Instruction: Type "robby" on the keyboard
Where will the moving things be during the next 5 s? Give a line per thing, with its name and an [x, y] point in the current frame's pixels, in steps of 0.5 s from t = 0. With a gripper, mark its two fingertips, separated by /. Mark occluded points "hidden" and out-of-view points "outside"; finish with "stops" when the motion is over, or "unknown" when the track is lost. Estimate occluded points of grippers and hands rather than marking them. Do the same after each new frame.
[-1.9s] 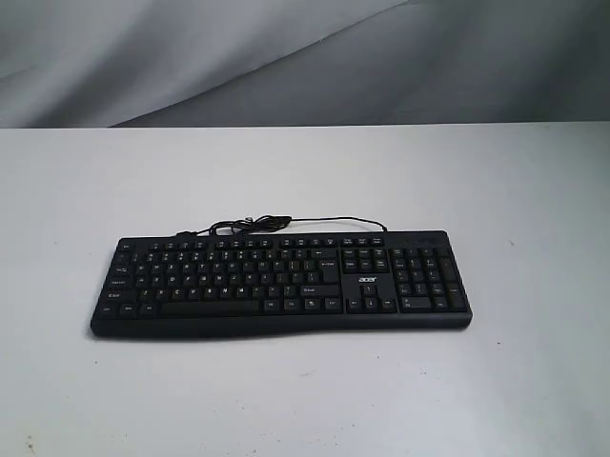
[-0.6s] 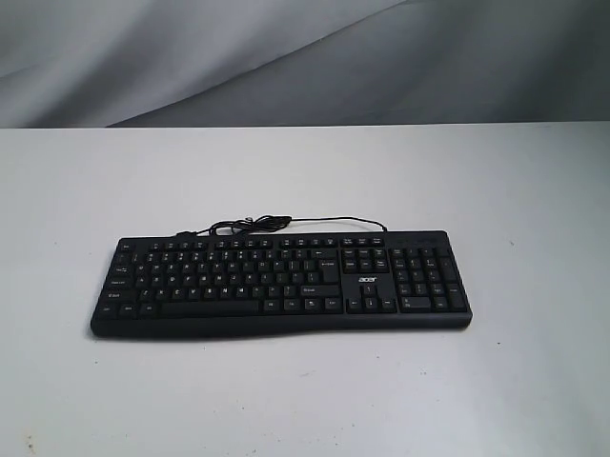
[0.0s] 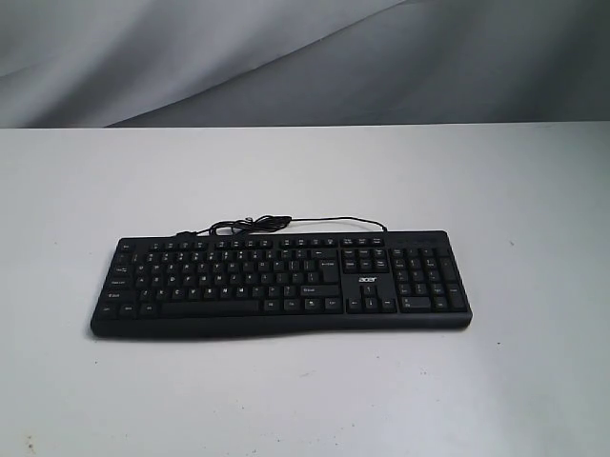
robot's right gripper: outside outside outside [533, 64]/[533, 64] [284, 223]/[284, 223] [176, 247]/[176, 247] [179, 257]/[179, 257] [176, 259]/[176, 259] [178, 262]/[178, 262] [177, 232]/[177, 232] [251, 243]/[251, 243]

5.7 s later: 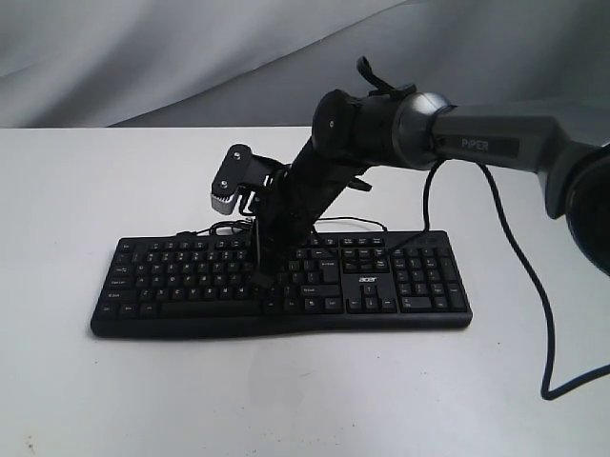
robot's right gripper: [251, 255]/[251, 255] [251, 254]/[251, 254] [252, 259]/[252, 259] [253, 261]/[253, 261] [236, 237]/[236, 237] [195, 267]/[195, 267] [197, 279]/[197, 279] [198, 284]/[198, 284] [198, 279]/[198, 279] [197, 275]/[197, 275] [200, 288]/[200, 288]

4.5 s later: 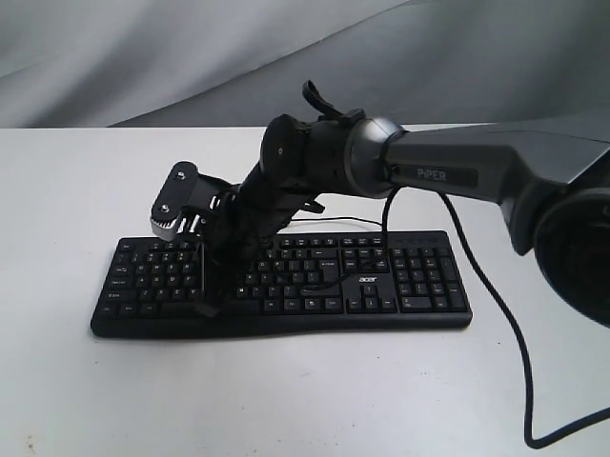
robot's right gripper: [197, 275]/[197, 275] [200, 288]/[200, 288] [204, 251]/[204, 251] [212, 250]/[212, 250] [211, 258]/[211, 258] [208, 259]/[208, 259] [207, 261]/[207, 261] [204, 215]/[204, 215] outside outside outside

